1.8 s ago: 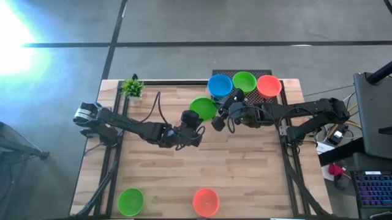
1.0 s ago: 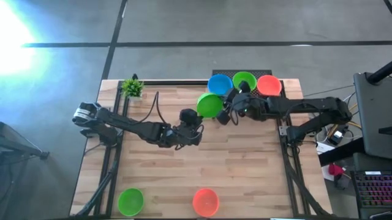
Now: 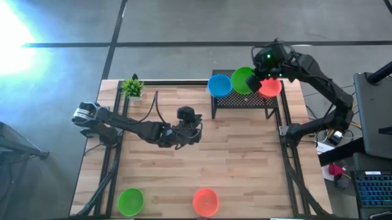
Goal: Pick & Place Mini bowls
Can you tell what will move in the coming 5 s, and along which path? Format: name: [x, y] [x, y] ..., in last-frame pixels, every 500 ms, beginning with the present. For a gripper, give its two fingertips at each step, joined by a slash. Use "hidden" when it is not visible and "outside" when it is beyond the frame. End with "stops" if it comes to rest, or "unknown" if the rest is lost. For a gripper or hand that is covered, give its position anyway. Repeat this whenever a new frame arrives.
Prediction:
robot's left gripper: [201, 115]/[201, 118] [201, 112]/[202, 116] [201, 112]/[202, 116] [201, 112]/[202, 116] [201, 112]/[202, 116] [179, 114]/[180, 118] [172, 123]/[173, 127] stops
robot's right gripper: [252, 72]/[252, 72] [252, 71]/[252, 71] [251, 72]/[251, 72] [250, 73]/[251, 71] [254, 75]/[257, 73] [256, 80]/[256, 80] [239, 108]/[239, 108] [231, 151]/[231, 151] [231, 162]/[231, 162] [222, 179]/[222, 179] [213, 187]/[213, 187]

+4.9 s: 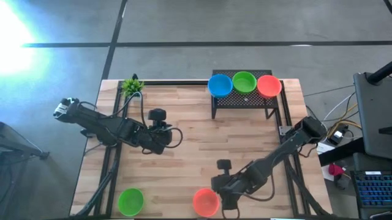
red mini bowl: [206, 202] [205, 203] [205, 204] [202, 205] [202, 203] [201, 197] [200, 190] [203, 166] [219, 132] [237, 111] [250, 96]
robot's left gripper: [171, 125]/[171, 129] [171, 125]/[171, 129] [172, 127]/[171, 131] [172, 133]/[170, 137] [173, 135]/[171, 139] [174, 135]/[172, 139] [173, 134]/[172, 138] [167, 132]/[165, 137] stops
robot's right gripper: [215, 186]/[215, 186] [213, 191]/[214, 188] [210, 194]/[210, 190] [207, 195]/[208, 192] [208, 193]/[208, 193] [203, 191]/[203, 191] [208, 177]/[208, 177] [210, 155]/[210, 155] [228, 122]/[228, 122] [249, 101]/[249, 101] [266, 87]/[266, 87]

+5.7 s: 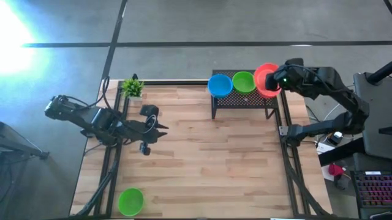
red mini bowl: [267, 77] [269, 77] [270, 81] [269, 84] stops
robot's left gripper: [168, 127]/[167, 132] [168, 127]/[167, 131] [168, 127]/[167, 131] [168, 127]/[167, 131] [168, 127]/[167, 131] [168, 127]/[167, 131] [168, 127]/[167, 131] [168, 127]/[167, 131] [168, 127]/[167, 131] [167, 126]/[166, 131] [154, 137]/[153, 142]
robot's right gripper: [280, 76]/[281, 76] [284, 76]/[284, 76] [285, 78]/[285, 78] [283, 81]/[283, 81] [280, 80]/[285, 80] [281, 78]/[286, 78] [284, 80]/[284, 80] [284, 82]/[284, 82] [282, 78]/[282, 78] [281, 77]/[281, 77] [269, 82]/[269, 82]

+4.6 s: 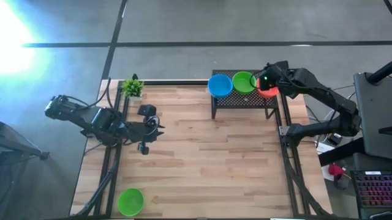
green mini bowl: [130, 202] [130, 202] [130, 202] [130, 202] [131, 201] [132, 198] [139, 185] [158, 146] [177, 108] stops
robot's left gripper: [165, 127]/[164, 131] [152, 142]/[151, 147] [142, 162]/[141, 166] [139, 179]/[137, 183] [139, 187]/[137, 191] [138, 189]/[137, 191] [146, 179]/[146, 179] [170, 131]/[170, 131] [168, 98]/[168, 99] [167, 96]/[167, 96] [167, 95]/[167, 95]
robot's right gripper: [280, 76]/[280, 76] [265, 86]/[265, 86] [241, 105]/[241, 105] [226, 133]/[226, 133] [224, 135]/[224, 135] [224, 135]/[224, 135] [224, 135]/[224, 135] [220, 131]/[220, 131] [215, 120]/[215, 120] [212, 119]/[212, 119] [210, 117]/[211, 117]

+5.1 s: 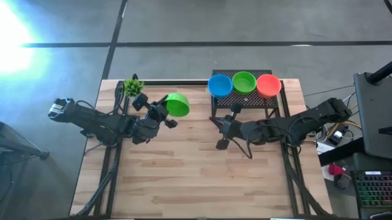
green mini bowl: [178, 105] [179, 105] [186, 109] [187, 112] [188, 114] [194, 110] [209, 97] [226, 83] [241, 72] [244, 72] [243, 77]
robot's left gripper: [167, 95]/[167, 95] [169, 96]/[169, 96] [177, 100]/[177, 100] [179, 106]/[179, 106] [180, 107]/[180, 107] [180, 107]/[183, 110] [179, 110]/[183, 114] stops
robot's right gripper: [210, 118]/[210, 118] [198, 122]/[200, 117] [191, 114]/[194, 109] [192, 111]/[195, 106] [195, 107]/[195, 106] [196, 105]/[196, 105] [209, 91]/[209, 91] [235, 75]/[235, 75] [254, 62]/[254, 62] [253, 67]/[254, 67] [252, 72]/[252, 72]

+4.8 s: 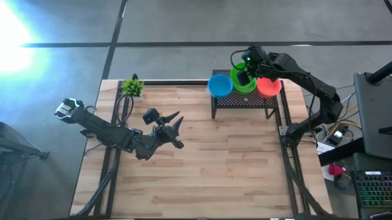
robot's left gripper: [179, 112]/[182, 116] [179, 112]/[182, 116] [179, 112]/[182, 116] [178, 111]/[181, 115] [173, 115]/[173, 116] [163, 120]/[163, 120] [150, 119]/[150, 119] [138, 115]/[138, 115] [132, 114]/[132, 114] stops
robot's right gripper: [252, 69]/[252, 69] [252, 72]/[252, 72] [250, 73]/[254, 71] [253, 72]/[255, 71] [240, 97]/[240, 97] [233, 133]/[233, 133] [241, 137]/[241, 137] [252, 132]/[252, 132] [260, 130]/[260, 130] [266, 127]/[266, 127] [274, 124]/[274, 124]

